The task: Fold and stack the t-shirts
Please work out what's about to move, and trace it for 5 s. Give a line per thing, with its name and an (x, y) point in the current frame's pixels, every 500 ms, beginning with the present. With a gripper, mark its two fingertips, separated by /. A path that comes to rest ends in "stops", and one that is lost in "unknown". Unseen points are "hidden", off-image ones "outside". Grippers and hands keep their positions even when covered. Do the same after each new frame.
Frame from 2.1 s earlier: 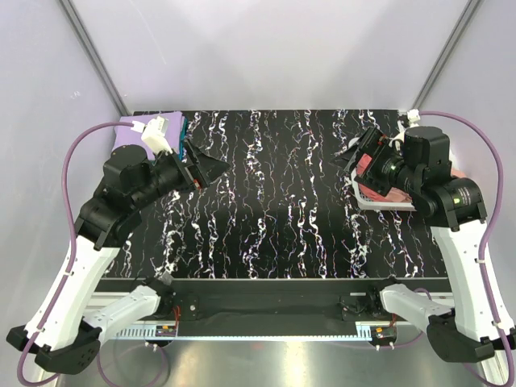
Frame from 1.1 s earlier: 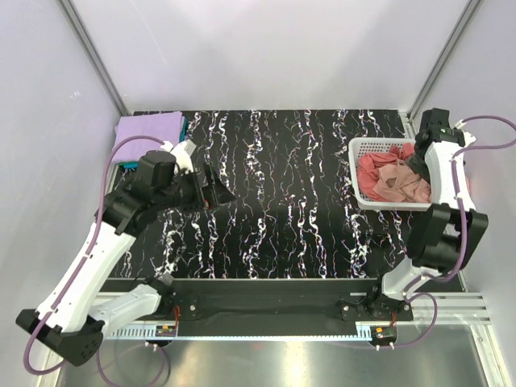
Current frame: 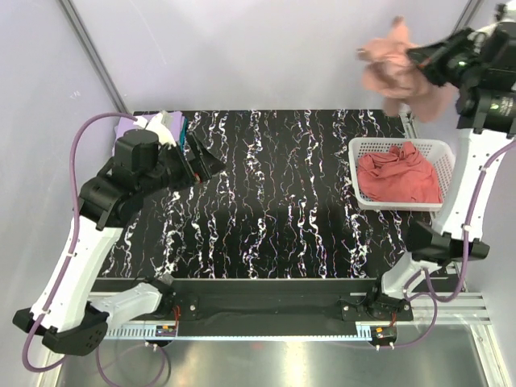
pink t-shirt with pixel-art print: (403, 74) (282, 177) (269, 228) (269, 228) (269, 228) (269, 228) (268, 224) (262, 219) (254, 214) (232, 194) (220, 181)
robot's left gripper: (199, 175)/(225, 165) (192, 200)/(217, 190) (208, 227)/(230, 217) (227, 235)/(245, 228) (224, 231)/(246, 226) (238, 227)/(238, 227) (228, 198)/(228, 198) (216, 191)/(216, 191) (216, 190)/(216, 190) (169, 122)/(169, 122) (131, 77)/(131, 77)
robot's right gripper: (409, 53)/(409, 53) (289, 175)/(291, 176) (298, 183)/(311, 189) (276, 248)/(290, 249) (284, 259)/(300, 261) (297, 252)/(297, 252) (280, 239)/(295, 239) (252, 265)/(267, 258) (256, 253)/(257, 253) (257, 204)/(257, 204) (279, 198)/(279, 198)

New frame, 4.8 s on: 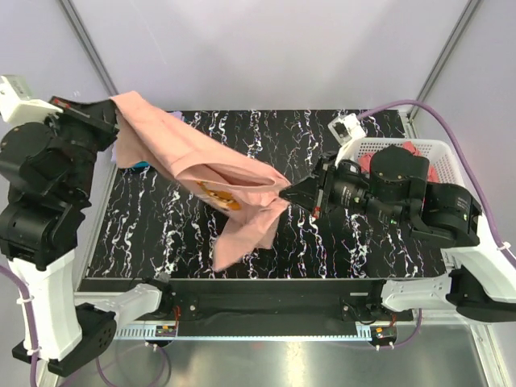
pink t-shirt with pixel-art print: (208, 176) (245, 190) (265, 200) stops
robot's left gripper: (114, 98)/(114, 98) (244, 93)/(244, 93) (275, 122)/(280, 120) (206, 143)/(226, 135) (194, 219)/(213, 211) (184, 208)/(202, 199) (174, 225)/(189, 214) (186, 218)/(187, 218) (180, 196)/(180, 196) (177, 196)/(177, 196) (174, 195)/(174, 195)
robot's right gripper: (279, 191)/(279, 191) (315, 192)/(315, 192) (327, 181)/(327, 181) (317, 167)/(330, 172) (312, 238)/(322, 243) (297, 179)/(309, 183) (285, 146)/(296, 147) (290, 133)/(308, 136) (282, 131)/(298, 132) (280, 130)/(293, 133) (280, 126)/(291, 127)

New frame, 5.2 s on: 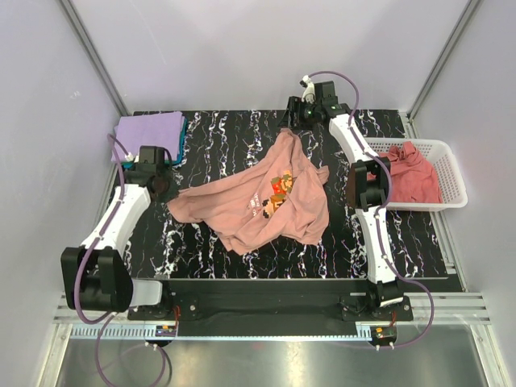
pink t-shirt with pixel-art print: (265, 201) (265, 201) (264, 206) stops
robot's left gripper: (175, 195)/(175, 195) (175, 193)/(175, 193) (159, 201)/(159, 201) (175, 229)/(175, 229) (176, 228)/(176, 228) (175, 225)/(175, 225) (175, 223)/(175, 223) (168, 204)/(168, 204) (170, 211)/(170, 211) (170, 208)/(170, 208) (171, 207)/(171, 207)
robot's right gripper: (279, 127)/(291, 128) (285, 128)/(285, 128) (309, 156)/(309, 156) (313, 183)/(324, 185) (295, 184)/(308, 183) (311, 185)/(313, 185) (325, 180)/(325, 180) (329, 163)/(329, 163) (322, 169)/(330, 169) (318, 180)/(328, 180) (323, 175)/(331, 175)

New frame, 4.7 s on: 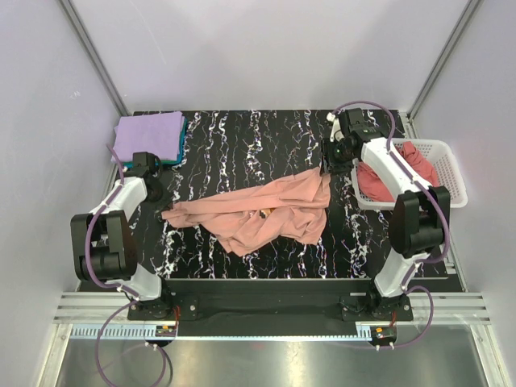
pink t-shirt with pixel-art print: (264, 210) (264, 210) (260, 194) (259, 156) (272, 160) (288, 204) (278, 204) (289, 195) (292, 203) (264, 187) (248, 166)
robot's left gripper: (170, 208)/(170, 208) (171, 207)/(171, 207) (173, 205)/(173, 205) (126, 110)/(126, 110) (111, 114)/(111, 114) (82, 131)/(82, 131) (104, 108)/(104, 108) (85, 163)/(85, 163) (90, 155)/(90, 155) (138, 109)/(138, 109) (156, 103)/(156, 103)
robot's right gripper: (321, 175)/(330, 174) (325, 177)/(332, 176) (327, 173)/(327, 173) (383, 69)/(383, 69) (461, 77)/(461, 77) outside (436, 57)/(436, 57) (490, 131)/(490, 131) (486, 106)/(486, 106) (344, 51)/(344, 51) (319, 82)/(319, 82)

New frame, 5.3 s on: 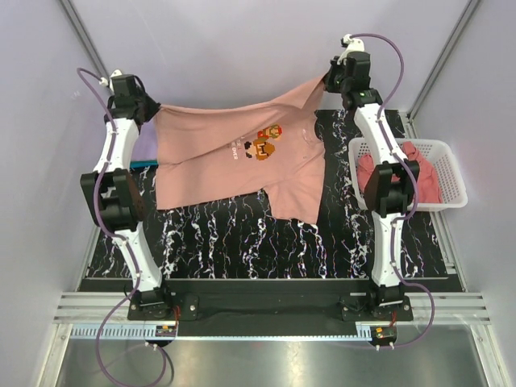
pink t-shirt with pixel-art print: (247, 154) (249, 159) (251, 164) (251, 166) (246, 150) (294, 148) (281, 175) (262, 150) (308, 173) (287, 218) (262, 217)
robot's left gripper: (157, 107)/(157, 107) (159, 143)/(159, 143) (150, 154)/(150, 154) (163, 178)/(163, 178) (135, 117)/(135, 117) (100, 112)/(100, 112) (104, 130)/(104, 130) (106, 93)/(106, 93) (75, 145)/(75, 145) (90, 131)/(90, 131) (151, 151)/(151, 151)
robot's right gripper: (325, 79)/(325, 79) (323, 126)/(323, 126) (323, 138)/(323, 138) (314, 151)/(314, 151) (361, 83)/(361, 83) (493, 80)/(493, 80) (484, 87)/(484, 87) (410, 26)/(410, 26) outside (494, 87)/(494, 87) (359, 120)/(359, 120)

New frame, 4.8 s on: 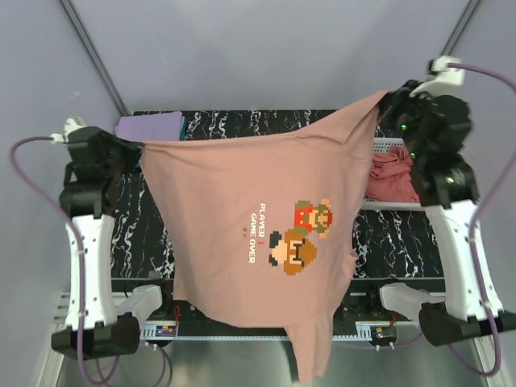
pink t-shirt with pixel-art print: (263, 222) (262, 210) (261, 207) (261, 216) (261, 220) stops
robot's left gripper: (140, 143)/(140, 143) (158, 146)/(158, 146) (163, 141)/(163, 141) (166, 168)/(166, 168) (168, 191)/(168, 191) (169, 197)/(169, 197) (157, 210)/(167, 202) (170, 201)/(179, 192) (166, 198)/(177, 189) (166, 190)/(176, 181) (166, 191)/(176, 181)
robot's right gripper: (383, 92)/(383, 92) (345, 116)/(345, 116) (341, 117)/(341, 117) (342, 155)/(342, 155) (344, 184)/(344, 184) (344, 195)/(344, 195) (347, 202)/(353, 204) (314, 203)/(321, 204) (306, 211)/(311, 210) stops

